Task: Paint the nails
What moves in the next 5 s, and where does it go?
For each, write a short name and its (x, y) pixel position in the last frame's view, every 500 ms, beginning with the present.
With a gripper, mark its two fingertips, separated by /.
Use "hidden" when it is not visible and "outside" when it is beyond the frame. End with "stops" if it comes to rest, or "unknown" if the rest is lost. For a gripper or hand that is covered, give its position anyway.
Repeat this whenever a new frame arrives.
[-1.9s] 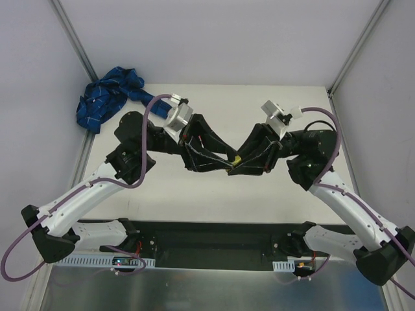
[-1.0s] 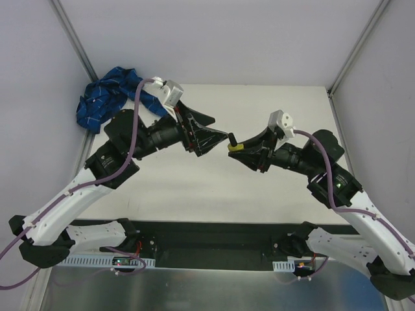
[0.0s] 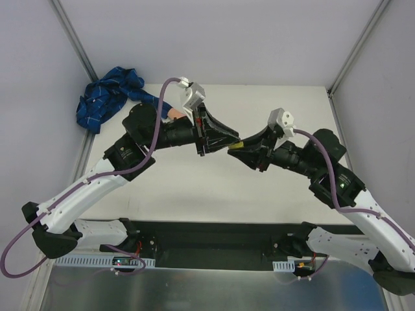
yellow nail polish bottle with black cap: (235, 142) (231, 166) (230, 157) (229, 146) (231, 149) (230, 164) (232, 152) (233, 137) (232, 137) (227, 164) (232, 158)
robot's left gripper: (241, 138)/(242, 141) (234, 171)/(232, 175) (215, 130)/(217, 157) (223, 121)/(232, 136) (233, 134)/(233, 136) (231, 169)/(229, 172) (218, 131)/(218, 157) (223, 118)/(234, 129) (229, 120)/(234, 125) (228, 167)/(226, 170) (225, 141)/(222, 167)
robot's right gripper: (227, 149)/(229, 145) (224, 184)/(222, 179) (225, 161)/(225, 156) (224, 150)/(226, 145) (224, 149)/(226, 144) (223, 185)/(221, 180) (228, 161)/(228, 155) (229, 141)/(232, 137) (227, 141)/(230, 137) (221, 181)/(220, 176) (229, 174)/(228, 169)

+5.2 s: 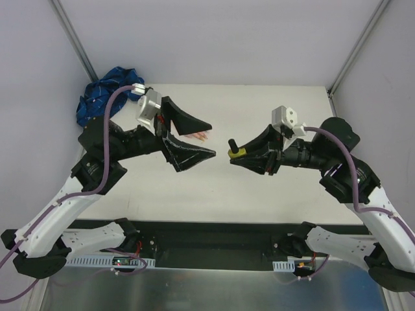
yellow nail polish bottle with black cap: (236, 150) (234, 138) (234, 135) (232, 162) (229, 160) (230, 145) (233, 134) (233, 148) (232, 152) (232, 140) (233, 139)
robot's left gripper: (213, 126)/(217, 150) (222, 114)/(232, 124) (232, 121)/(238, 127) (246, 143)/(246, 146) (238, 155)/(229, 176) (218, 114)/(230, 132) (229, 122)/(236, 128) (238, 158)/(237, 161) (221, 121)/(229, 146) (222, 115)/(236, 129) (236, 128)/(238, 130)
robot's right gripper: (230, 158)/(231, 153) (231, 142)/(234, 138) (229, 142)/(232, 138) (230, 154)/(232, 149) (223, 179)/(222, 173) (223, 146)/(225, 142) (227, 140)/(230, 136) (226, 173)/(225, 168) (228, 160)/(228, 154) (226, 145)/(229, 141) (228, 143)/(230, 138)

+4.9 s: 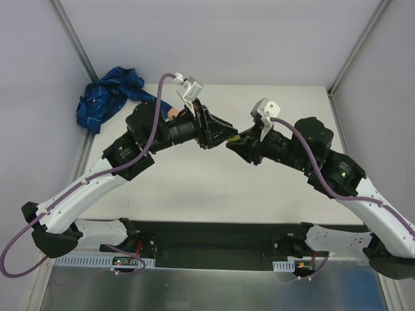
yellow nail polish bottle with black cap: (233, 136) (236, 157) (237, 165) (234, 139) (234, 148) (231, 172) (234, 145) (237, 140) (232, 148) (228, 142) (228, 144)
robot's left gripper: (233, 125)/(237, 129) (235, 172)/(233, 175) (220, 123)/(226, 152) (227, 120)/(240, 135) (241, 152)/(241, 154) (233, 144)/(227, 178) (225, 116)/(235, 139) (242, 130)/(243, 131) (234, 151)/(233, 154) (217, 115)/(227, 129) (224, 119)/(238, 130)
robot's right gripper: (227, 143)/(230, 138) (225, 186)/(223, 180) (232, 169)/(232, 163) (229, 144)/(232, 140) (227, 166)/(227, 161) (230, 190)/(228, 184) (227, 153)/(229, 147) (232, 142)/(235, 137) (222, 166)/(221, 161) (223, 149)/(224, 145) (225, 142)/(228, 138)

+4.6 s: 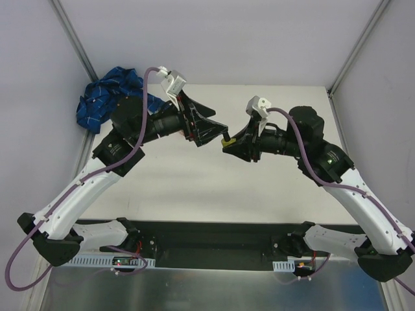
yellow nail polish bottle with black cap: (228, 139) (228, 146) (228, 152) (227, 164) (231, 160) (228, 151) (221, 144) (186, 162) (184, 167) hidden hidden
robot's left gripper: (216, 112)/(228, 127) (229, 122)/(236, 127) (238, 144)/(238, 147) (233, 132)/(232, 156) (224, 131)/(229, 146) (231, 142)/(233, 149) (218, 132)/(219, 133) (183, 158)/(185, 159) (181, 162)/(183, 163) (179, 165)/(184, 165) (172, 147)/(195, 149)
robot's right gripper: (223, 148)/(225, 143) (226, 141)/(229, 137) (222, 162)/(222, 157) (223, 177)/(222, 172) (227, 168)/(227, 163) (226, 163)/(227, 158) (234, 158)/(250, 138) (250, 171)/(270, 159) (252, 173)/(272, 162) (253, 174)/(274, 164) (270, 165)/(295, 158)

